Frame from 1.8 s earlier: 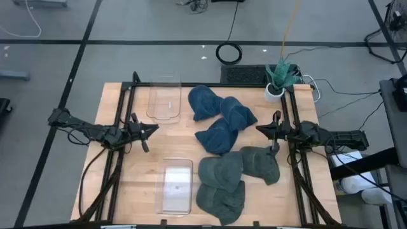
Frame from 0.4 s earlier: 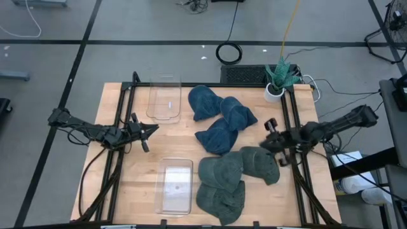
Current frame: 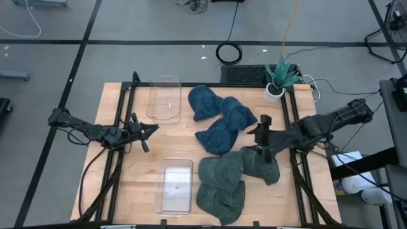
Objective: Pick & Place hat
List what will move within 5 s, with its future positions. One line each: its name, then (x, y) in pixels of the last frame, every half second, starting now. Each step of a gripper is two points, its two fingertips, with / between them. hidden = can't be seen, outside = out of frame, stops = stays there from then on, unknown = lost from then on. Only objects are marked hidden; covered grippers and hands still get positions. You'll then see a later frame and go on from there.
dark green baseball cap: (259, 163) (259, 163) (260, 163) (261, 163) (261, 163) (262, 163) (255, 156) (243, 143) (236, 128) (232, 116) (228, 115)
robot's right gripper: (247, 146)/(248, 134) (267, 157)/(270, 147) (269, 163)/(270, 154) (271, 159)/(271, 156) (269, 159)/(269, 158) (270, 160)/(270, 160) (265, 157)/(265, 157) (256, 141)/(256, 141) (248, 129)/(248, 129) (245, 110)/(245, 110) (238, 119)/(238, 119)

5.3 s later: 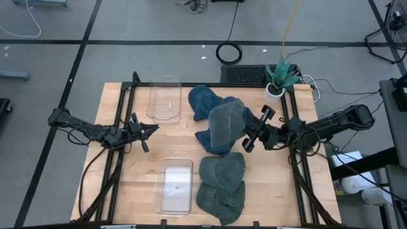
dark green baseball cap: (228, 122) (224, 118) (221, 115) (218, 112) (206, 109) (200, 103) (194, 97) (193, 114) (194, 131) stops
robot's left gripper: (159, 126)/(159, 127) (152, 116)/(152, 117) (149, 109)/(149, 110) (160, 110)/(160, 111) (188, 113)/(192, 121) (193, 115)/(196, 121) (185, 111)/(185, 111) (179, 128)/(179, 128) (176, 143)/(176, 143) (177, 142)/(177, 142) (175, 133)/(175, 134)
robot's right gripper: (238, 123)/(238, 123) (232, 117)/(232, 117) (230, 114)/(230, 114) (228, 111)/(228, 111) (215, 108)/(215, 108) (214, 108)/(214, 108) (214, 112)/(215, 110) (212, 112)/(214, 105) (210, 125)/(211, 113) (217, 132)/(214, 120) (219, 127)/(217, 117)

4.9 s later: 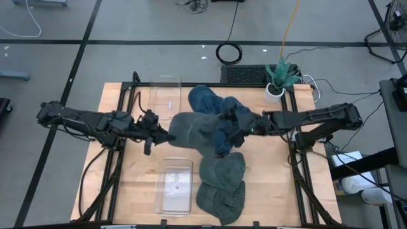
dark green baseball cap: (194, 132) (194, 127) (195, 127) (195, 128) (196, 127) (197, 125) (196, 122) (193, 114) (191, 114) (191, 115) (197, 115)
robot's left gripper: (176, 136)/(176, 136) (175, 131)/(175, 132) (175, 133)/(174, 133) (174, 135)/(174, 135) (174, 132)/(174, 132) (174, 131)/(174, 131) (174, 131)/(174, 131) (172, 125)/(172, 126) stops
robot's right gripper: (219, 128)/(216, 118) (216, 121)/(218, 111) (210, 130)/(210, 118) (214, 137)/(210, 125) (213, 144)/(209, 132) (217, 127)/(217, 120) (219, 120)/(220, 114) (220, 115)/(222, 110) (217, 116)/(219, 111) (211, 121)/(212, 117) (210, 121)/(211, 119)

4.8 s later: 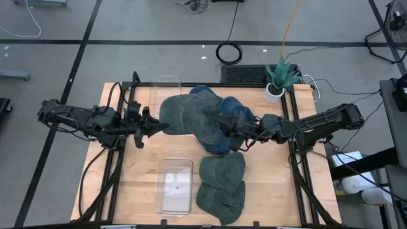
dark green baseball cap: (191, 115) (206, 114) (220, 114) (219, 112) (198, 106) (197, 90) (199, 90) (200, 90) (197, 85) (194, 84) (191, 88)
robot's left gripper: (169, 124)/(169, 125) (169, 122)/(169, 125) (166, 107)/(168, 112) (164, 95)/(168, 100) (178, 98)/(181, 103) (192, 105)/(194, 110) (191, 100)/(193, 104) (187, 98)/(190, 103) (188, 102)/(190, 106) (185, 99)/(188, 103) (182, 92)/(192, 105)
robot's right gripper: (210, 122)/(211, 118) (213, 113)/(213, 113) (219, 102)/(219, 102) (209, 104)/(209, 103) (205, 79)/(205, 79) (196, 72)/(196, 72) (199, 69)/(199, 69) (198, 74)/(198, 74) (192, 68)/(192, 67) (193, 64)/(193, 64) (190, 71)/(190, 71)

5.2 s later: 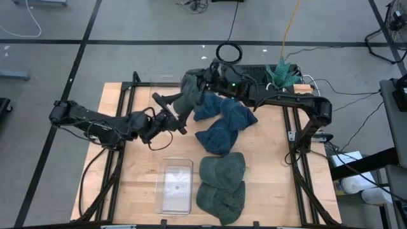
dark green baseball cap: (190, 92) (184, 90) (179, 92) (175, 95) (170, 98) (168, 95) (170, 94) (169, 93) (168, 94) stops
robot's left gripper: (184, 92)/(193, 106) (182, 88)/(190, 98) (178, 93)/(179, 94) (170, 105)/(170, 105) (168, 101)/(168, 101) (165, 94)/(165, 95) (168, 91)/(168, 91) (166, 91)/(166, 91) (166, 93)/(166, 95) (167, 98)/(167, 99) (166, 93)/(166, 95)
robot's right gripper: (187, 76)/(187, 75) (183, 86)/(183, 86) (184, 92)/(184, 90) (186, 96)/(187, 94) (190, 106)/(190, 103) (195, 108)/(195, 105) (197, 100)/(198, 97) (197, 95)/(197, 93) stops

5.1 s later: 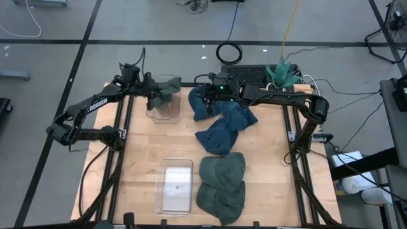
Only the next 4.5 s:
robot's left gripper: (165, 91)/(166, 94) (161, 80)/(165, 88) (162, 85)/(166, 91) (175, 82)/(178, 89) (179, 91)/(183, 98) (174, 88)/(180, 97) (171, 88)/(176, 94) (170, 94)/(170, 95) (165, 86)/(165, 87) (171, 84)/(171, 84)
robot's right gripper: (194, 95)/(195, 93) (193, 102)/(194, 99) (213, 125)/(213, 123) (240, 116)/(240, 114) (241, 112)/(242, 109) stops

